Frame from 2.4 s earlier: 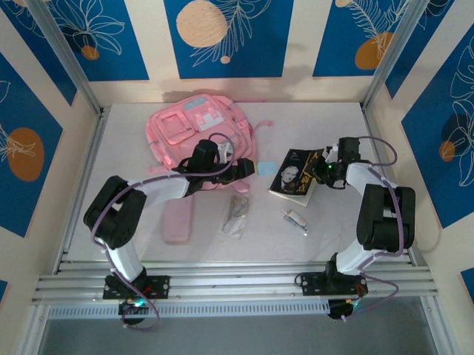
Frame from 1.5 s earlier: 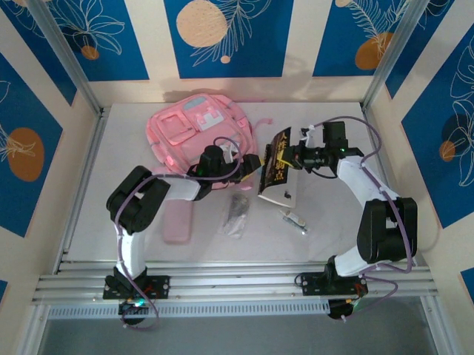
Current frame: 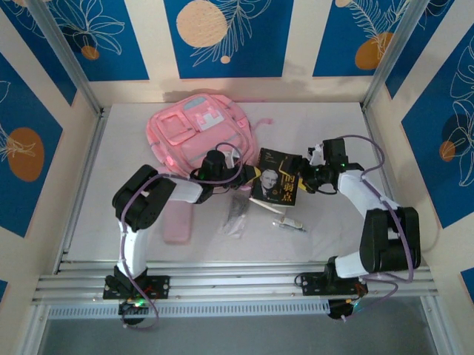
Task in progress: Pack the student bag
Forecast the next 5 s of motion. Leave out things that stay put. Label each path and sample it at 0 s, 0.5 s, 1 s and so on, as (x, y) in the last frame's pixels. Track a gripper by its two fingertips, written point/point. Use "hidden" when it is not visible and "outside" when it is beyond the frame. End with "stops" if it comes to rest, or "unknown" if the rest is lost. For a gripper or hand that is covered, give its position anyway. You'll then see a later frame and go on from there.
pink backpack: (201, 141) (201, 141) (201, 141) (201, 141) (201, 141) (201, 141) (201, 141) (201, 141) (206, 142) (211, 143) (213, 143)
black book with portrait: (276, 179) (267, 156) (258, 131) (251, 131) (252, 129) (276, 129) (287, 135) (297, 140) (292, 147) (275, 152) (235, 150)
robot's left gripper: (260, 174)/(260, 174) (254, 148)/(254, 148) (241, 133)/(242, 132) (238, 137)/(238, 137) (232, 139)/(235, 133) (221, 140)/(241, 138) (218, 153)/(237, 161) (214, 155)/(224, 160) (222, 153)/(222, 153) (220, 127)/(220, 127) (227, 124)/(227, 124)
robot's right gripper: (280, 170)/(294, 182) (270, 172)/(283, 188) (249, 157)/(255, 177) (249, 149)/(250, 163) (252, 147)/(252, 148) (285, 143)/(286, 145) (307, 153)/(308, 155) (303, 158)/(304, 160) (302, 162)/(304, 164) (282, 171)/(283, 172) (235, 155)/(237, 156)

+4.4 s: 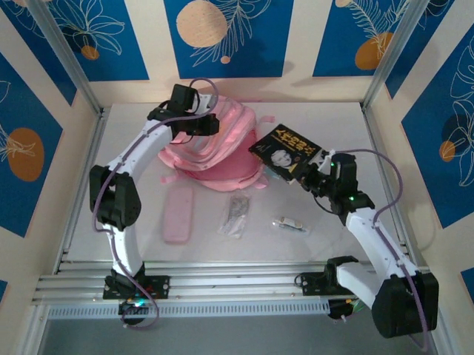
pink backpack: (211, 143) (213, 143) (214, 143) (215, 143) (218, 144) (215, 145) (213, 145) (212, 145) (212, 144) (216, 144) (223, 144)
black book with portrait: (284, 152) (236, 151) (229, 147) (222, 143) hidden hidden hidden hidden hidden hidden hidden
light blue eraser: (272, 169) hidden hidden (283, 168) (283, 168) hidden hidden hidden hidden hidden hidden
robot's left gripper: (219, 127)/(220, 127) (226, 123)/(226, 123) (227, 124)/(227, 124) (227, 123)/(227, 123) (223, 136)/(231, 131) (192, 165)/(202, 157) (177, 172)/(187, 164) (176, 174)/(185, 166) (175, 173)/(183, 166) (186, 164)/(186, 164) (197, 164)/(198, 164)
robot's right gripper: (291, 169)/(292, 171) (242, 162)/(243, 163) (225, 149)/(228, 152) (233, 143)/(244, 154) (266, 142)/(284, 150) (252, 162)/(271, 166) (241, 168)/(259, 170) (243, 169)/(261, 171) (244, 170)/(262, 172) (230, 181)/(246, 180) (202, 196)/(214, 191)

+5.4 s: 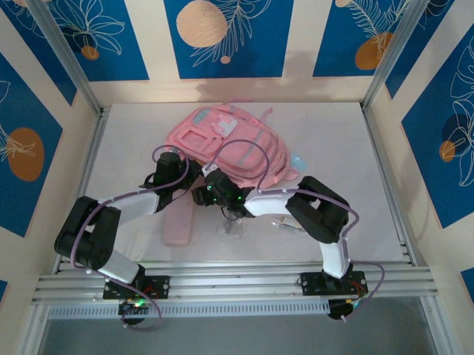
pink backpack: (229, 145) (233, 145) (238, 144) (240, 145) (241, 146) (241, 145) (237, 149) (241, 151) (250, 154) stops
light blue eraser: (297, 162) (300, 160) (304, 158) (307, 158) (311, 159) (311, 159) (311, 159) (313, 159) (317, 160) stops
robot's left gripper: (201, 166)/(202, 166) (203, 165)/(203, 165) (210, 168)/(210, 168) (216, 165)/(216, 165) (211, 165)/(211, 165) (207, 158)/(208, 158) (199, 171)/(203, 163) (219, 169)/(219, 169) (221, 174)/(221, 174) (217, 177)/(222, 169) (224, 175)/(228, 168)
robot's right gripper: (196, 190)/(209, 185) (207, 177)/(209, 176) (215, 184)/(216, 184) (224, 188)/(224, 188) (235, 196)/(236, 195) (243, 194)/(244, 194) (226, 199)/(227, 198) (230, 201)/(230, 201) (243, 206)/(244, 205) (240, 203)/(241, 203) (234, 199)/(235, 199)

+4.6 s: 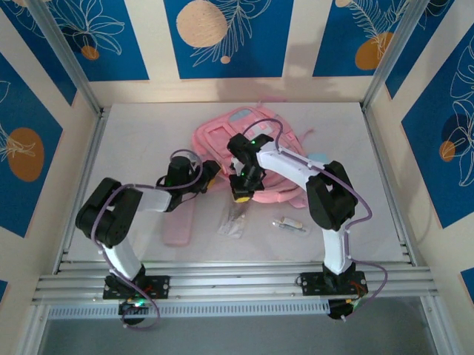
pink backpack: (250, 153) (251, 152) (254, 152) (254, 153) (254, 153) (253, 153) (247, 152) (232, 149) (233, 146) stops
robot's left gripper: (215, 178)/(222, 168) (228, 172)/(229, 169) (233, 171)/(233, 170) (232, 174)/(232, 174) (232, 172)/(232, 172) (227, 169)/(227, 168) (222, 176)/(222, 176) (211, 171)/(211, 171) (197, 160)/(201, 156) (201, 176)/(209, 166) (214, 183)/(216, 181)
robot's right gripper: (238, 201)/(239, 201) (234, 200)/(235, 200) (246, 197)/(246, 197) (249, 203)/(250, 203) (249, 203)/(250, 203) (242, 204)/(243, 204) (268, 199)/(269, 199) (271, 196)/(272, 196) (248, 206)/(249, 206) (226, 190)/(226, 190) (223, 201)/(224, 201)

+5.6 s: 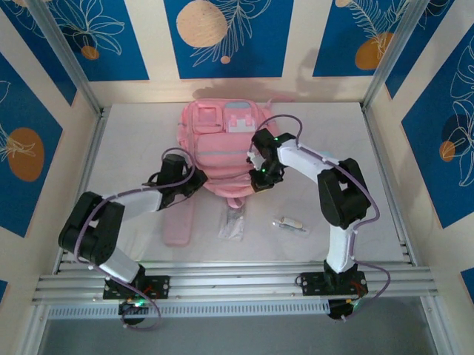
pink backpack: (227, 146) (223, 142) (220, 139) (219, 139) (218, 138) (218, 138) (219, 139) (220, 139) (230, 139) (239, 138) (241, 136)
robot's left gripper: (206, 177)/(206, 177) (183, 167)/(191, 161) (186, 177)/(197, 163) (197, 176)/(197, 176) (198, 175)/(198, 174) (197, 173)/(197, 173) (196, 173)/(196, 173) (194, 173)/(195, 173) (195, 172)/(195, 172) (202, 151)/(202, 150) (203, 153)/(203, 153)
robot's right gripper: (258, 191)/(259, 191) (243, 184)/(243, 183) (217, 182)/(217, 181) (221, 188)/(221, 188) (263, 163)/(263, 163) (263, 158)/(267, 157) (250, 142)/(260, 140) (268, 130)/(280, 137) (271, 142)/(272, 142) (264, 163)/(275, 169) (253, 156)/(267, 158)

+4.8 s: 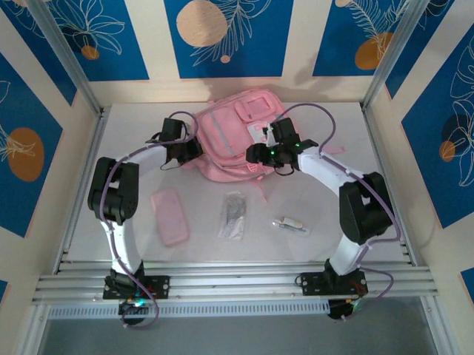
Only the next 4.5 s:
pink backpack: (241, 136) (240, 136) (239, 136) (236, 136) (231, 135) (220, 136) (218, 136) stops
robot's left gripper: (202, 152)/(203, 152) (204, 155)/(204, 155) (200, 154)/(200, 154) (184, 143)/(190, 141) (191, 153)/(200, 150) (212, 166)/(221, 163) (206, 163)/(216, 161) (212, 164)/(219, 163) (214, 160)/(222, 161) (216, 161)/(223, 163)
robot's right gripper: (250, 157)/(263, 159) (255, 155)/(269, 157) (244, 165)/(258, 166) (284, 147)/(296, 153) (275, 148)/(279, 151) (262, 157)/(263, 158) stops

